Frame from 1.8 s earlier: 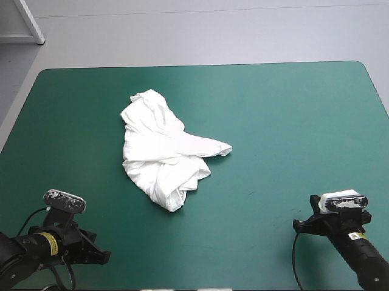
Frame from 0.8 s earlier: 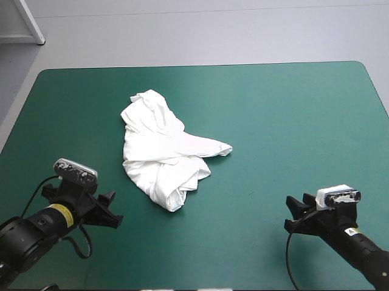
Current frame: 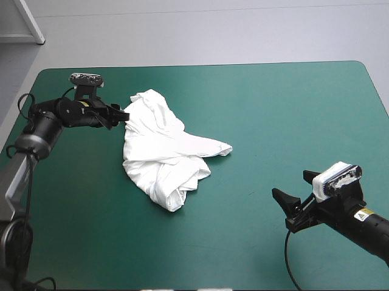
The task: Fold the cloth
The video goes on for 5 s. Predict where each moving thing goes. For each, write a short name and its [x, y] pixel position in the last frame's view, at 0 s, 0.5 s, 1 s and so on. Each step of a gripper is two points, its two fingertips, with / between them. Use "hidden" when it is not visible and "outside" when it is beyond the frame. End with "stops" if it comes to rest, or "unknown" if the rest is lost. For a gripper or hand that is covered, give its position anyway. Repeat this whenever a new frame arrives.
white T-shirt: [165, 150] [165, 150] [165, 150] [165, 150] [165, 149] [161, 122] [157, 96] [153, 118] [155, 164] stops
left gripper: [115, 107]/[114, 126] [122, 109]/[120, 121] [128, 111]/[126, 116] [128, 113]/[126, 116] [127, 113]/[126, 115] [100, 77]/[100, 80] [73, 40]/[74, 45] [22, 52]/[28, 58] [73, 67]/[76, 72] [92, 74]/[95, 82] [107, 79]/[112, 91]
right gripper: [274, 191]/[305, 173] [249, 173]/[274, 157] [224, 154]/[243, 142] [212, 148]/[227, 140] [215, 147]/[218, 145] [234, 120]/[238, 116] [252, 93]/[257, 87] [329, 64]/[338, 57] [285, 81]/[288, 77] [268, 84]/[282, 79] [254, 86]/[280, 79]

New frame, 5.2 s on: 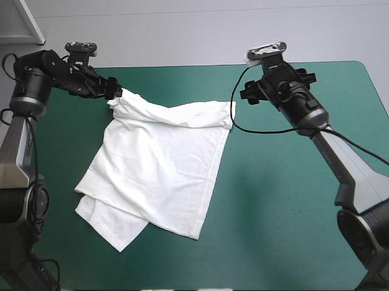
white T-shirt: [155, 164] [155, 164] [155, 164] [155, 164] [156, 164] [156, 164] [156, 164] [159, 143] [168, 112] [166, 124] [165, 138]
left gripper: [114, 82]/[119, 96] [105, 132]/[105, 148] [92, 170]/[89, 189] [93, 165]/[92, 183] [94, 181]/[92, 185] [93, 178]/[91, 181] [92, 178]/[91, 182] [76, 147]/[75, 153] [16, 80]/[17, 86] [23, 68]/[24, 74] [71, 82]/[71, 86]
right gripper: [248, 86]/[280, 79] [248, 109]/[267, 116] [247, 132]/[256, 150] [243, 133]/[252, 151] [223, 113]/[231, 128] [220, 112]/[225, 123] [220, 114]/[223, 118] [233, 77]/[235, 80] [337, 16]/[341, 12] [322, 12]/[327, 8] [258, 38]/[261, 37]

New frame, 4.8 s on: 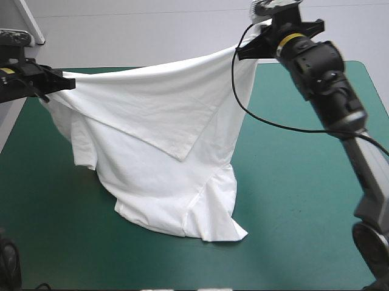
white T-shirt: [166, 138] [162, 138] [162, 146] [164, 146] [165, 146] [165, 146] [165, 146] [165, 146] [165, 146] [173, 136] [188, 108]
left gripper: [60, 77]/[60, 82] [91, 91]/[91, 95] [98, 83]/[108, 94] [90, 90]/[96, 105] [89, 110]/[91, 126] [93, 133]/[91, 149] [97, 136]/[95, 149] [96, 139]/[94, 146] [95, 141]/[94, 145] [91, 128]/[90, 132] [56, 70]/[57, 73]
right gripper: [263, 28]/[266, 27] [248, 58]/[252, 57] [240, 66]/[272, 59] [245, 74]/[261, 87] [235, 118]/[244, 138] [217, 175]/[228, 193] [203, 196]/[215, 214] [194, 203]/[205, 217] [190, 206]/[198, 214] [205, 187]/[208, 189] [271, 106]/[275, 106]

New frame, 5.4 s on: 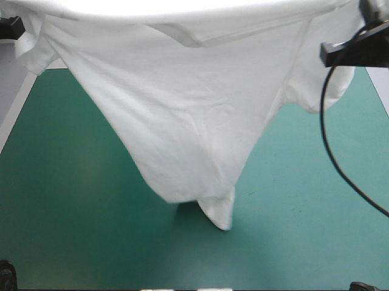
white T-shirt: [193, 81] [186, 86] [176, 95] [174, 115] [176, 126] [176, 129] stops
left gripper: [6, 0]/[9, 0] [6, 0]/[9, 0] [42, 7]/[44, 9] [89, 41]/[91, 45] [97, 58]/[100, 66] [88, 75]/[93, 90] [87, 141]/[91, 157] [87, 157]/[85, 173] [88, 164]/[86, 172] [88, 168]/[86, 172] [86, 171]/[85, 175]
right gripper: [361, 2]/[366, 0] [342, 1]/[348, 0] [299, 4]/[304, 3] [263, 41]/[267, 40] [254, 61]/[258, 68] [253, 76]/[258, 94] [256, 141]/[263, 160] [258, 174]/[266, 193] [255, 171]/[262, 190] [240, 169]/[246, 187] [235, 174]/[238, 181]

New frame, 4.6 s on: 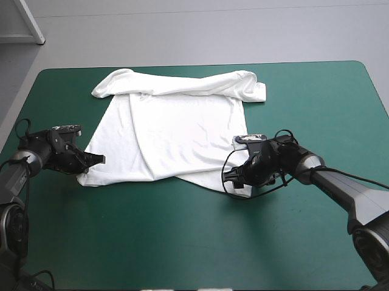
white T-shirt: [176, 129] [176, 130] [173, 116] [163, 105] [184, 106] [184, 104] [177, 57] [185, 61] [187, 111] [188, 148] [190, 170]
left gripper: [88, 168]/[86, 172] [85, 173]/[84, 176] [69, 121]/[69, 125] outside outside [40, 0]/[43, 0] outside [97, 89]/[97, 93] [100, 122]/[99, 126] [83, 180]/[82, 185] [85, 217]/[83, 222]
right gripper: [234, 170]/[239, 187] [235, 175]/[237, 179] [259, 124]/[261, 127] [332, 40]/[336, 37] [379, 8]/[381, 5] [315, 3]/[318, 2] outside [266, 92]/[269, 94] [265, 127]/[268, 130] [279, 201]/[282, 204] [289, 244]/[293, 248]

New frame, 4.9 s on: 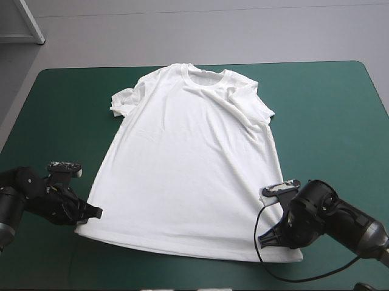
white T-shirt: [190, 170] [192, 175] [193, 178] [193, 178] [193, 178] [193, 178] [193, 178] [193, 178] [193, 166] [191, 118] [192, 90]
left gripper: [84, 219]/[83, 222] [91, 205]/[88, 219] [97, 168]/[96, 185] [111, 126]/[111, 142] [126, 123]/[124, 138] [126, 132]/[125, 137] [127, 133]/[125, 137] [127, 133]/[126, 137] [116, 109]/[115, 112] [81, 57]/[81, 62] [58, 26]/[59, 30]
right gripper: [290, 245]/[294, 247] [283, 237]/[290, 253] [276, 226]/[284, 249] [272, 211]/[279, 235] [272, 204]/[278, 227] [274, 167]/[278, 188] [270, 150]/[273, 166] [264, 135]/[267, 147] [268, 104]/[269, 110] [295, 58]/[297, 62] [310, 27]/[312, 31]

